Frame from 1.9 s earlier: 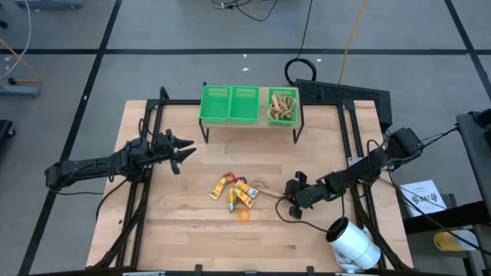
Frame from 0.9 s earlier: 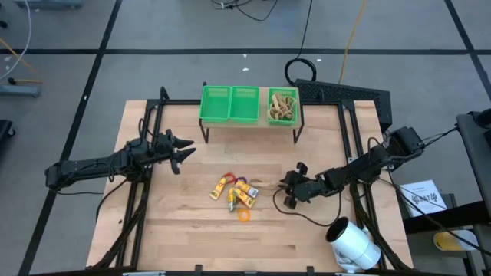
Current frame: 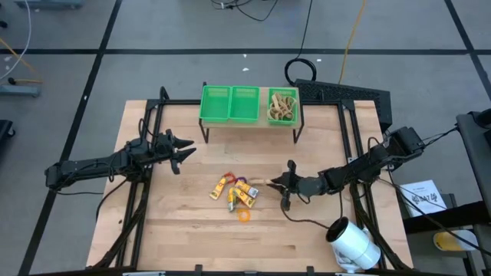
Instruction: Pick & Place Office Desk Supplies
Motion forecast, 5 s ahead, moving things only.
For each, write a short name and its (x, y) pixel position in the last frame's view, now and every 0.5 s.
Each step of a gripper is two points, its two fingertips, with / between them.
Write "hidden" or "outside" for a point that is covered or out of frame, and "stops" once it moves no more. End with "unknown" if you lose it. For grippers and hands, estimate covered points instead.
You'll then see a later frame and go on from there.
tan rubber band: (261, 182) (265, 147) (269, 113) (273, 104) (277, 103) stops
robot's right gripper: (267, 184)/(267, 182) (263, 166)/(263, 166) (263, 116)/(263, 116) (277, 95)/(277, 95) (284, 99)/(284, 99) (277, 107)/(277, 107) (278, 109)/(278, 109) (276, 107)/(278, 105) (278, 102)/(285, 96) (278, 98)/(284, 93) (274, 99)/(281, 94)

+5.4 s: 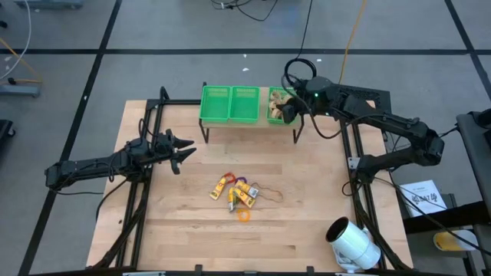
robot's right gripper: (277, 105)/(283, 101) (280, 106)/(287, 103) (280, 102)/(286, 98) (277, 117)/(283, 113) (271, 98)/(278, 94) (272, 102)/(279, 98) (255, 145)/(256, 137) (251, 199)/(248, 187) (261, 202)/(263, 185) (269, 197)/(272, 184) (268, 194)/(271, 186)

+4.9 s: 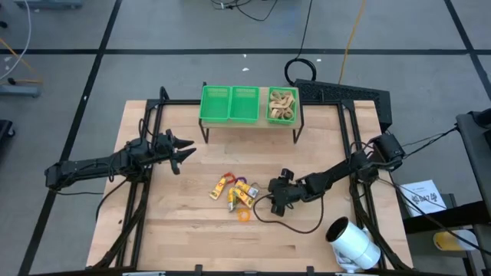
tan rubber band: (268, 193) (266, 192) (264, 161) (261, 129) (266, 116) (273, 110) (280, 104) stops
robot's right gripper: (269, 195)/(272, 186) (266, 188)/(266, 188) (262, 175)/(262, 175) (268, 136)/(268, 136) (279, 103)/(279, 103) (287, 103)/(287, 103) (283, 105)/(287, 103) (279, 112)/(286, 105) (287, 165)/(286, 153) (297, 199)/(292, 187) (307, 182)/(305, 170)

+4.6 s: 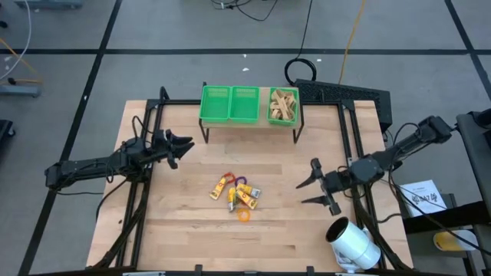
yellow glue tube: (218, 188) (218, 188) (218, 188) (219, 188) (220, 187) (223, 183) (222, 184) (219, 185) (218, 186) (220, 182) (222, 179)
robot's left gripper: (193, 139)/(194, 143) (193, 148)/(191, 153) (207, 179)/(207, 186) (220, 191)/(222, 198) (219, 189)/(223, 195) (221, 186)/(225, 191) (220, 187)/(221, 189) (216, 184)/(221, 189) (212, 182)/(219, 193) (214, 184)/(218, 191) (217, 183)/(219, 186)
robot's right gripper: (301, 200)/(296, 188) (311, 179)/(309, 167) (313, 177)/(311, 165) (310, 170)/(310, 159) stops

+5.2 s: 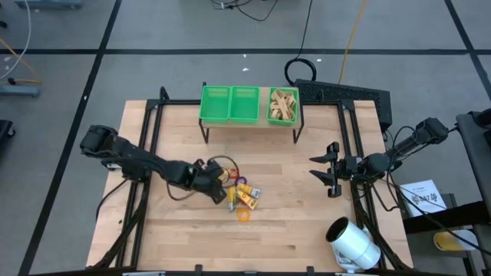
yellow glue tube: (222, 177) (232, 138) (241, 99) (246, 99) (250, 108) stops
robot's left gripper: (221, 178)/(224, 182) (242, 133)/(244, 137) (242, 95)/(245, 98) (245, 101)/(249, 103) (243, 101)/(252, 108) (248, 152)/(247, 164) (227, 184)/(231, 195) (227, 192)/(235, 201) (228, 198)/(236, 205) (213, 190)/(221, 198) (214, 181)/(221, 190)

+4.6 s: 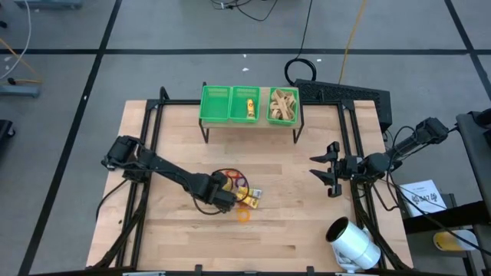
yellow glue tube with silver end: (227, 192) (229, 190) hidden hidden (245, 136) (241, 111) (240, 99) (243, 107) stops
robot's left gripper: (211, 188)/(219, 196) (214, 180)/(220, 189) (219, 183)/(224, 193) (223, 186)/(226, 190) (239, 162)/(241, 166) (239, 103)/(242, 105) (241, 97)/(244, 98) (239, 96)/(247, 100) (251, 126)/(252, 135) (249, 177)/(245, 190) (249, 193)/(245, 205)

